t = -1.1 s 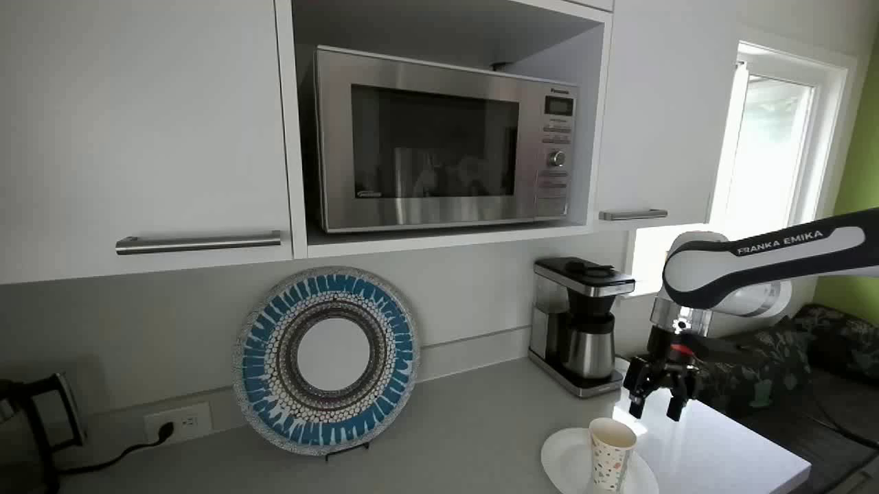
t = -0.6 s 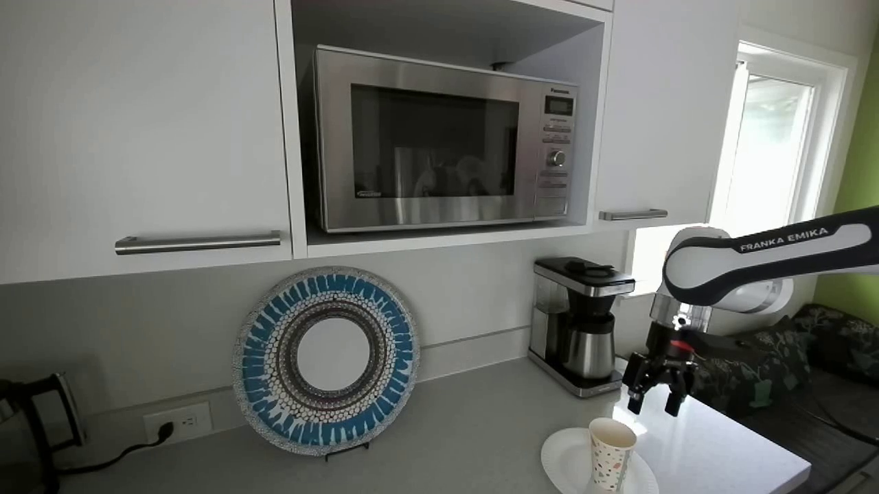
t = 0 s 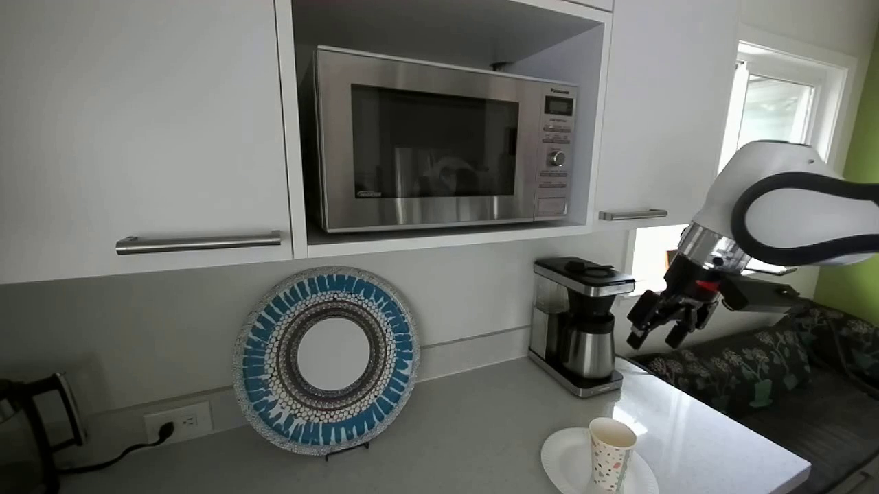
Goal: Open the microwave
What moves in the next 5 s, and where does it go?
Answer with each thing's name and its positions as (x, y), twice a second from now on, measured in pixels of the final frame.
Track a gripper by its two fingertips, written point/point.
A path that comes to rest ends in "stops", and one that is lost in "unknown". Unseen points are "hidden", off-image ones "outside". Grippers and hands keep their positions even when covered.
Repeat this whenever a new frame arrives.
gripper: (669, 345)/(635, 347) (658, 310)/(613, 301) (658, 307)/(611, 297) (653, 260)/(614, 265) (629, 243)/(601, 266) (617, 235)/(595, 264) (612, 202)/(599, 238) (600, 191)/(597, 227) (576, 195)/(576, 207) (576, 199)/(576, 201) (572, 202)/(572, 203)

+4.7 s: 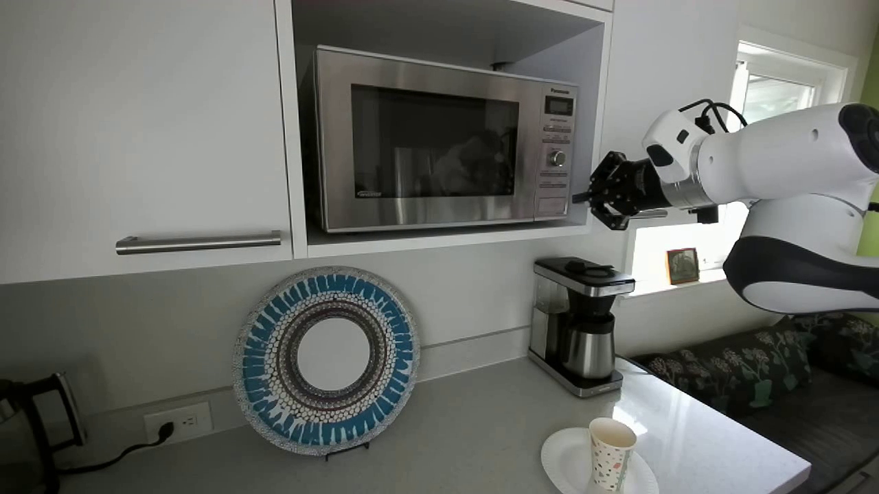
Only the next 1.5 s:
gripper: (576, 199)/(576, 200) (564, 206)/(564, 207) (551, 205)/(551, 205) (552, 205)/(553, 206)

